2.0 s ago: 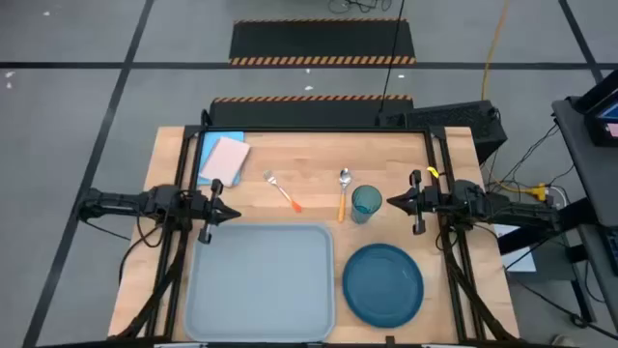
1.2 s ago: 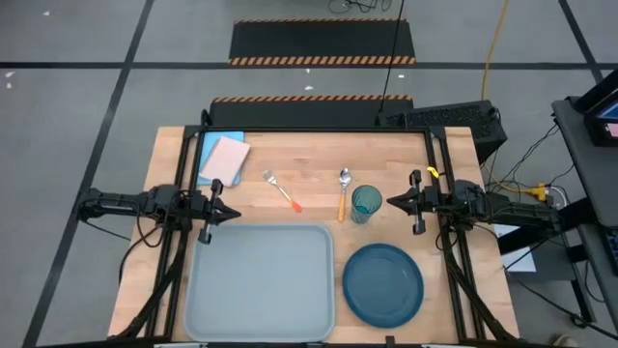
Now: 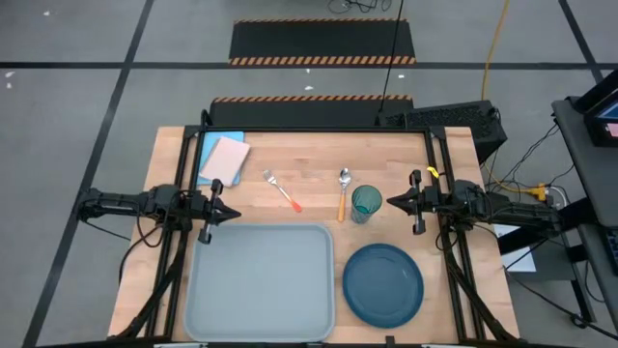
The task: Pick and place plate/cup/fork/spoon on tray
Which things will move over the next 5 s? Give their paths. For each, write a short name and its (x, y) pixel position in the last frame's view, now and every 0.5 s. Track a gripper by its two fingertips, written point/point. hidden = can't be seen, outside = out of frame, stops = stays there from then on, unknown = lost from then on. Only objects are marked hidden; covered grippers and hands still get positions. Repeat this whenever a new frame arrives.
robot's left gripper: (241, 215)/(241, 216) (241, 215)/(241, 216) (241, 215)/(241, 216) (241, 215)/(241, 216) (241, 215)/(241, 215) (223, 201)/(223, 202) (204, 187)/(204, 188) (221, 184)/(221, 185) (241, 193)/(241, 194) (264, 209)/(264, 209) (275, 205)/(275, 206)
robot's right gripper: (387, 202)/(387, 202) (387, 202)/(387, 202) (387, 202)/(387, 202) (387, 202)/(387, 202) (387, 202)/(387, 202) (387, 202)/(387, 202) (388, 200)/(388, 200) (390, 198)/(390, 198) (394, 195)/(394, 195) (390, 195)/(390, 195) (362, 192)/(362, 192)

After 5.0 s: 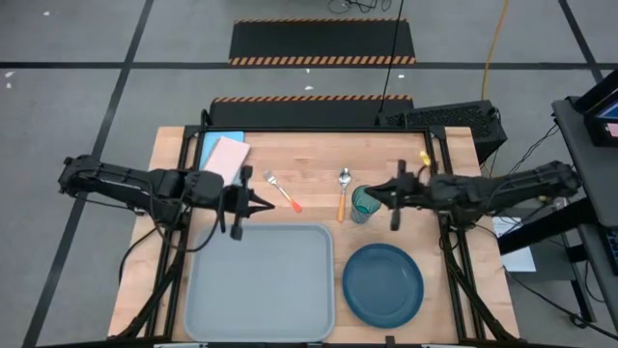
translucent teal cup: (365, 204) (365, 204) (365, 204) (367, 204) (365, 203) (343, 199) (313, 192) (302, 190) (299, 193) stops
robot's left gripper: (275, 205)/(275, 206) (275, 203)/(275, 204) (275, 203)/(275, 204) (275, 203)/(275, 204) (276, 203)/(276, 203) (278, 199)/(278, 203) (279, 188)/(279, 207) (283, 176)/(287, 204) (287, 182)/(289, 207) stops
robot's right gripper: (362, 192)/(362, 192) (347, 205)/(348, 201) (355, 213)/(357, 202) (362, 215)/(364, 206) (364, 213)/(364, 212) (341, 212)/(341, 212) (319, 209)/(319, 208) (312, 207)/(312, 207) (309, 210)/(309, 209) (309, 210)/(308, 208) (310, 213)/(310, 203)

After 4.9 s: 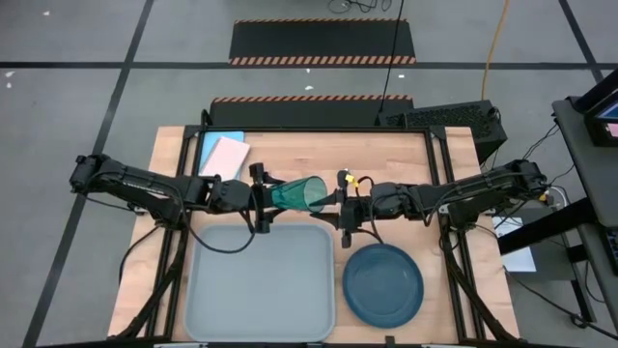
translucent teal cup: (299, 194) (284, 195) (278, 207) (272, 218) (266, 228) (261, 230) (260, 232) (261, 233) (260, 227) (265, 229) (284, 231)
robot's left gripper: (287, 183)/(289, 206) (274, 186)/(276, 210) (269, 212)/(266, 237) (273, 218)/(272, 242) (264, 227)/(261, 250) (258, 228)/(255, 250) (258, 229)/(255, 251) (258, 229)/(254, 251) (259, 225)/(255, 251) (259, 224)/(256, 250) (256, 216)/(255, 243)
robot's right gripper: (309, 212)/(308, 204) (320, 224)/(320, 209) (319, 227)/(318, 213) (317, 228)/(317, 215) (296, 229)/(296, 215) (278, 245)/(277, 232) (279, 249)/(276, 235) (276, 239)/(274, 234) (275, 235)/(275, 235) (282, 238)/(282, 238) (303, 234)/(303, 234)

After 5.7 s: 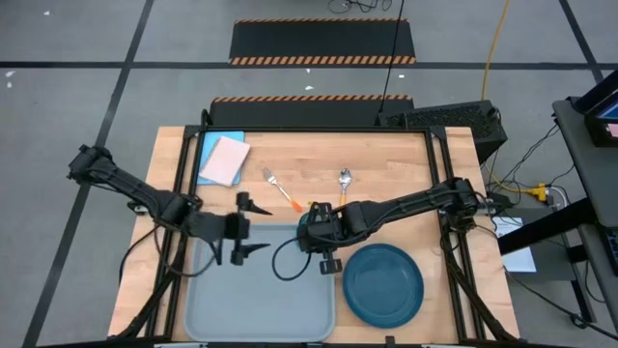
translucent teal cup: (310, 233) (307, 235) (304, 236) (302, 235) (292, 228) (254, 224) (219, 233) (208, 243) (202, 259) (206, 255) (210, 255)
robot's left gripper: (274, 215)/(271, 244) (288, 224)/(283, 252) (289, 237)/(284, 258) (302, 237)/(295, 254) (290, 238)/(289, 239) (245, 238)/(245, 239) (214, 248)/(214, 249) (206, 262)/(206, 263) (199, 274)/(199, 275) stops
robot's right gripper: (314, 243)/(314, 242) (310, 249)/(309, 244) (311, 257)/(309, 247) (329, 245)/(329, 235) (334, 240)/(334, 229) (329, 239)/(330, 229) (322, 250)/(322, 240) (318, 284)/(319, 274) (309, 292)/(310, 282) (307, 274)/(307, 272) (311, 281)/(311, 281)

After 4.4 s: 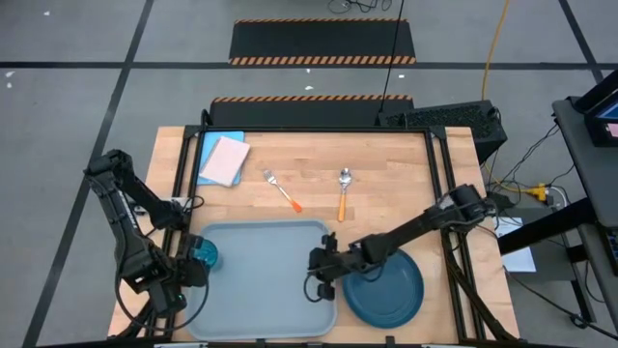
translucent teal cup: (206, 255) (209, 255) (209, 245) (208, 239) stops
robot's left gripper: (201, 271)/(200, 272) (202, 271)/(201, 271) (201, 263)/(201, 263) (206, 251)/(206, 253) (208, 255)/(208, 256) (209, 249)/(209, 256) (209, 242)/(209, 249) (211, 238)/(210, 253) (225, 232)/(225, 243) (246, 260)/(245, 270) (251, 268)/(249, 278)
robot's right gripper: (307, 274)/(307, 271) (311, 280)/(311, 280) (308, 283)/(308, 283) (313, 284)/(313, 284) (317, 289)/(317, 289) (317, 289)/(317, 289) (317, 289)/(317, 289) (317, 290)/(317, 290) (318, 286)/(318, 285) (350, 311)/(350, 309) (372, 335)/(374, 331)

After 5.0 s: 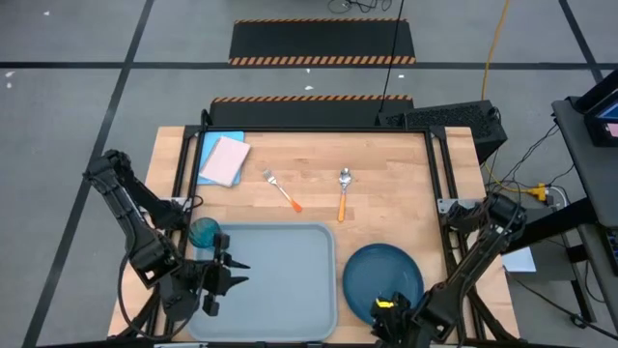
dark blue plate: (382, 285) (382, 285) (384, 284) (387, 284) (388, 283) (391, 275) (381, 265) (337, 257) (306, 264) (275, 271) (274, 277)
robot's right gripper: (372, 335)/(374, 331) (380, 335)/(382, 323) (382, 335)/(383, 325) (381, 332)/(383, 322) (382, 327)/(383, 326) (384, 317)/(384, 317) (376, 301)/(376, 301) (334, 295)/(334, 295) (306, 300)/(306, 300) (294, 306)/(294, 306) (292, 313)/(292, 312)

